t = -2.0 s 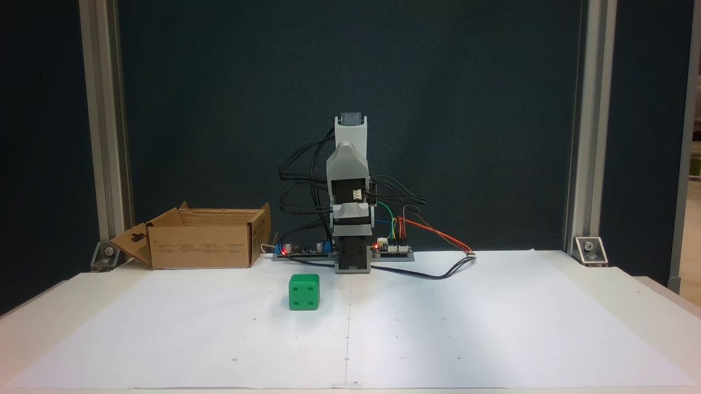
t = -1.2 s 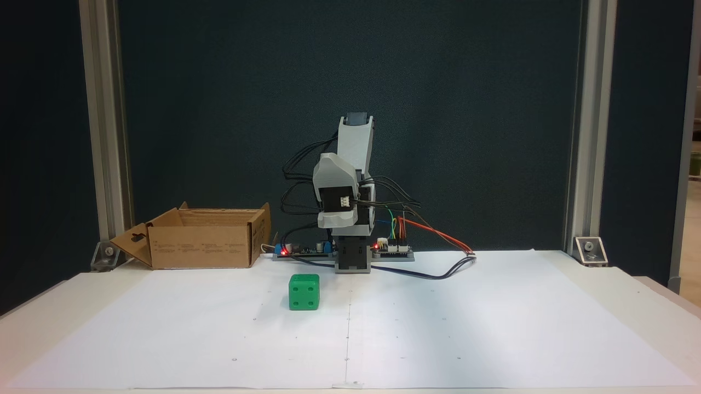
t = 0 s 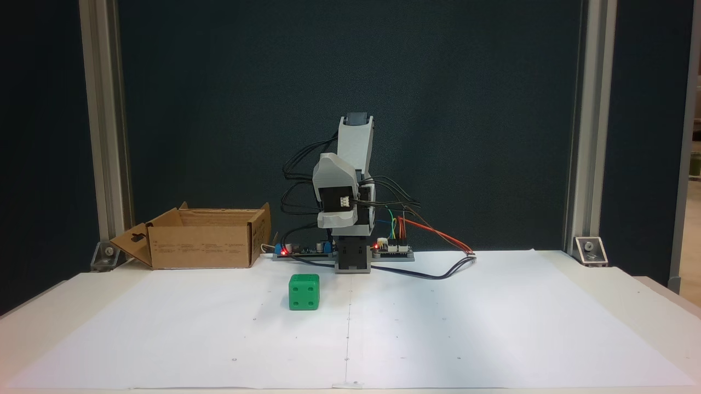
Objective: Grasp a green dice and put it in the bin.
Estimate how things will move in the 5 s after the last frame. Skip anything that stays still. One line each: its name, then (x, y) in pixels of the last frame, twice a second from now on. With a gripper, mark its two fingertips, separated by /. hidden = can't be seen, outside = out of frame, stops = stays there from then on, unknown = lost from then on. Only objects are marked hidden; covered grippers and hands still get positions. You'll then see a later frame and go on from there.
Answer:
robot gripper: (326, 154)/(329, 161) (326, 154)/(329, 161) (325, 156)/(328, 171) (321, 185)/(328, 245) (318, 192)/(331, 250) (324, 224)/(338, 239) (313, 233)/(328, 237) (314, 241)/(325, 239) (312, 251)/(322, 245) (306, 248)/(317, 245) (302, 258)/(313, 253)

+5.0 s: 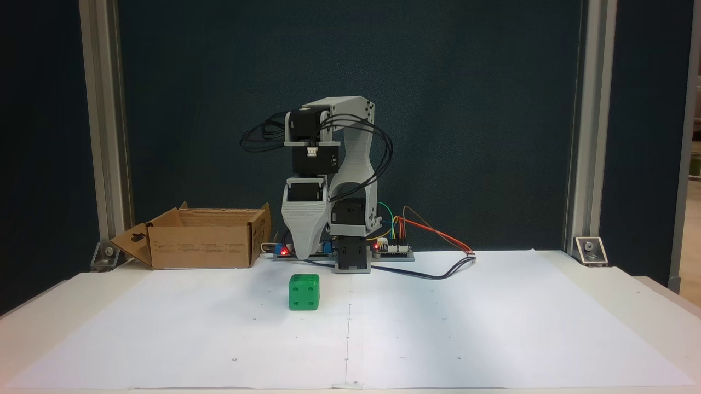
green dice: (305, 292) (305, 292) (305, 292) (305, 292) (305, 292) (305, 292) (305, 292) (306, 277) (311, 208) (236, 185) (209, 196)
robot gripper: (302, 258)/(313, 253) (304, 282)/(314, 273) (305, 302)/(314, 289) (302, 304)/(311, 292) (300, 310)/(309, 297) (297, 311)/(308, 298) (299, 310)/(308, 298) (301, 294)/(309, 285) (305, 223)/(313, 219) (218, 190)/(248, 198) (191, 200)/(224, 206)

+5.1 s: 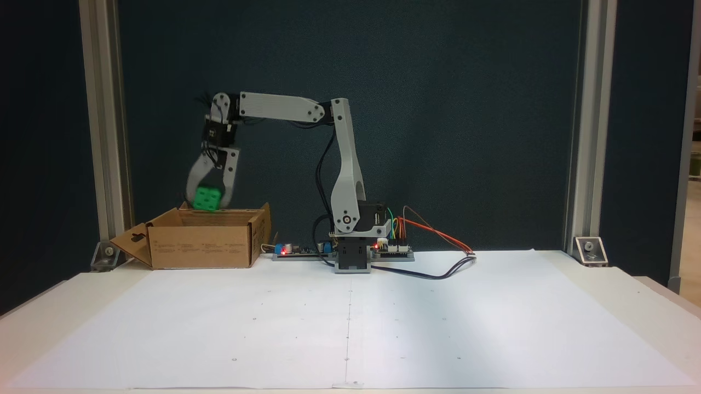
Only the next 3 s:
robot gripper: (189, 204)/(222, 208) (200, 219)/(249, 218) (171, 166)/(216, 200) (246, 139)/(276, 198) (334, 156)/(341, 222) (340, 169)/(344, 234) (344, 177)/(345, 241)

